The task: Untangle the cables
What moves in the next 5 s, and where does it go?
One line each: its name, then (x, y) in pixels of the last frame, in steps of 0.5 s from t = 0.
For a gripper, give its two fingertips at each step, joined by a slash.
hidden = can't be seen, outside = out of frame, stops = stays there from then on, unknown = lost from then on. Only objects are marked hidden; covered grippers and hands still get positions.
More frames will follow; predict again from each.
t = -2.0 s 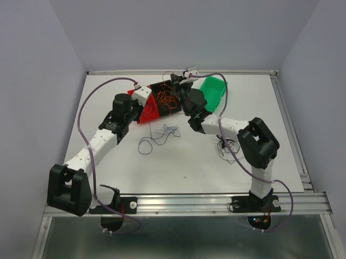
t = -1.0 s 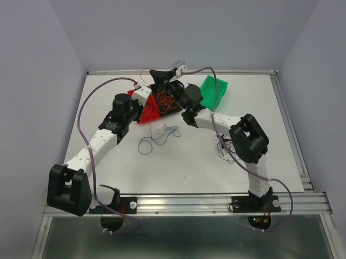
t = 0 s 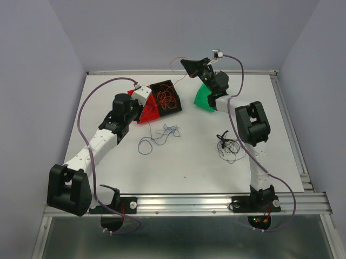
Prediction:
orange cable: (171, 88) (170, 91) (168, 95) stops
robot's left gripper: (140, 107)/(140, 107) (140, 107)/(140, 107) (140, 108)/(140, 108) (140, 108)/(140, 108) (140, 108)/(140, 108) (141, 108)/(141, 108) (141, 108)/(141, 108) (141, 108)/(141, 108) (141, 107)/(141, 107) (144, 109)/(144, 109) (149, 115)/(149, 115)
robot's right gripper: (181, 60)/(181, 60) (178, 71)/(178, 71) (168, 80)/(168, 80) (165, 90)/(165, 90) (163, 93)/(163, 93) (162, 94)/(165, 93) (159, 91)/(165, 89) (161, 95)/(170, 90) (171, 125)/(178, 119) (169, 132)/(175, 126) (172, 127)/(172, 127)

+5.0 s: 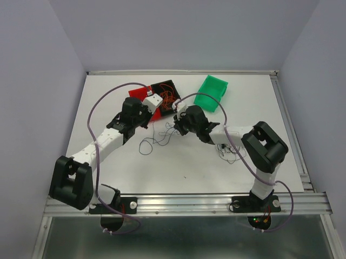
dark blue cable: (158, 138) (172, 130) (179, 128) (178, 126) (168, 131) (175, 126) (195, 119) (201, 116) (185, 111) (153, 102) (77, 104)
thin pale blue cable: (171, 129) (179, 114) (183, 111) (181, 110) (174, 113) (191, 113) (229, 114) (244, 116) (226, 113) (206, 114) (212, 113)
robot's left gripper: (150, 116)/(150, 116) (157, 119)/(163, 127) (163, 121)/(169, 134) (171, 120)/(175, 134) (173, 127)/(173, 127) (169, 124)/(169, 124) (155, 114)/(155, 114) (150, 113)/(150, 113) (158, 112)/(158, 112) (116, 68)/(116, 68) (19, 64)/(19, 64)
robot's right gripper: (173, 127)/(173, 127) (185, 113)/(185, 113) (190, 110)/(190, 110) (186, 110)/(186, 110) (179, 113)/(179, 113) (205, 108)/(205, 108) (253, 116)/(253, 116) (261, 121)/(261, 121) (220, 114)/(220, 114) (216, 115)/(216, 115) (225, 111)/(225, 111)

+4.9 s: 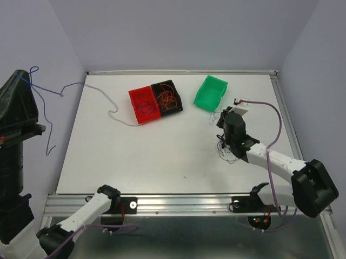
dark blue cable: (69, 103) (100, 108) (116, 120) (105, 142) (107, 146) (105, 145) (113, 142) (114, 140) (123, 135) (125, 134) (123, 130)
thin pale blue cable: (217, 114) (199, 110) (174, 105) (148, 103) hidden hidden hidden (143, 106) stops
robot's left gripper: (31, 63)/(31, 63) (67, 68)/(67, 68) (80, 85)/(80, 85) (79, 99)/(79, 99) (79, 101)/(79, 101) (88, 95)/(88, 95) (92, 93)/(92, 93) (98, 91)/(98, 91) (102, 90)/(102, 90) (108, 87)/(108, 87) (110, 87)/(110, 87)
robot's right gripper: (222, 112)/(222, 112) (217, 107)/(217, 107) (184, 100)/(184, 100) (154, 93)/(154, 93) (145, 99)/(145, 99) (144, 103)/(144, 103) (146, 105)/(146, 105) (143, 97)/(148, 94) (144, 121)/(154, 109) (148, 146)/(147, 129) (130, 158)/(130, 142)

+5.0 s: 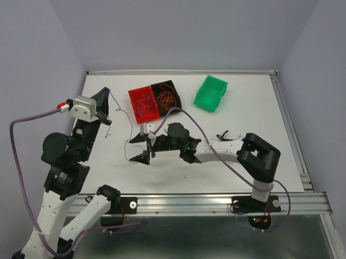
dark blue cable: (123, 129) (123, 123) (127, 121) (151, 120) (161, 121) (162, 122) (160, 126) (162, 126) (162, 127) (161, 127) (165, 129)
robot's left gripper: (110, 87)/(110, 87) (110, 86)/(110, 86) (111, 87)/(111, 87) (138, 91)/(138, 91) (161, 107)/(161, 107) (160, 107)/(160, 107) (158, 105)/(158, 105) (161, 108)/(161, 108) (162, 111)/(162, 111) (161, 109)/(164, 113) (148, 100)/(157, 112)
robot's right gripper: (129, 157)/(129, 141) (128, 135)/(129, 132) (130, 131)/(130, 130) (154, 118)/(154, 118) (163, 109)/(163, 109) (162, 111)/(162, 111) (158, 117)/(159, 116) (158, 118)/(161, 114) (158, 116)/(163, 112) (160, 114)/(160, 114) (165, 110)/(165, 110)

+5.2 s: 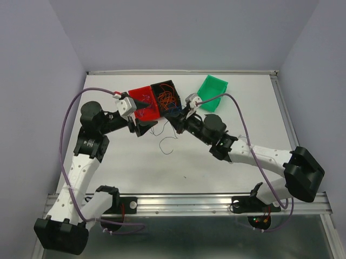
dark blue cable: (167, 129) (165, 131) (162, 132) (163, 134) (163, 134) (163, 131) (162, 123) (160, 119) (159, 117) (154, 108) (145, 100)
robot's left gripper: (150, 105)/(158, 121) (160, 114)/(167, 133) (158, 119)/(162, 137) (165, 122)/(165, 139) (162, 116)/(165, 133) (166, 114)/(168, 131) (168, 113)/(169, 125) (166, 112)/(166, 112) (163, 112)/(163, 112) (154, 90)/(154, 90) (143, 79)/(143, 79)
robot's right gripper: (164, 115)/(164, 115) (161, 115)/(161, 115) (156, 120)/(156, 120) (155, 122)/(155, 122) (154, 123)/(154, 123) (153, 125)/(153, 125) (153, 127)/(153, 127) (158, 122)/(158, 122) (165, 118)/(171, 113) (176, 109)/(189, 105) (179, 106)/(191, 103)

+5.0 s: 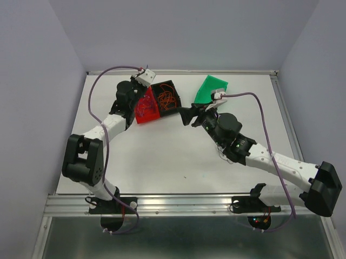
dark blue cable: (145, 100) (145, 105) (145, 106) (145, 107) (144, 107) (144, 107) (144, 107) hidden hidden hidden (144, 107)
black cable bundle: (231, 147) (231, 147) (231, 147) (231, 147) (231, 147) (231, 147) (231, 147) (231, 147) (229, 149) (211, 141) (198, 133)
robot's left gripper: (143, 79)/(143, 79) (142, 86)/(142, 86) (148, 96)/(148, 96) (147, 103)/(147, 103) (142, 103)/(147, 105) (137, 95)/(146, 98) (135, 95)/(148, 100) (152, 100)/(165, 108) (150, 97)/(164, 106) (160, 104)/(171, 115) (174, 114)/(182, 127)
robot's right gripper: (179, 106)/(191, 103) (184, 106)/(196, 104) (184, 106)/(197, 103) (186, 106)/(198, 104) (186, 106)/(199, 103) (185, 106)/(199, 104) (206, 111)/(224, 114) (214, 124)/(231, 128) (220, 139)/(226, 140) (204, 130)/(204, 130) (195, 125)/(195, 125)

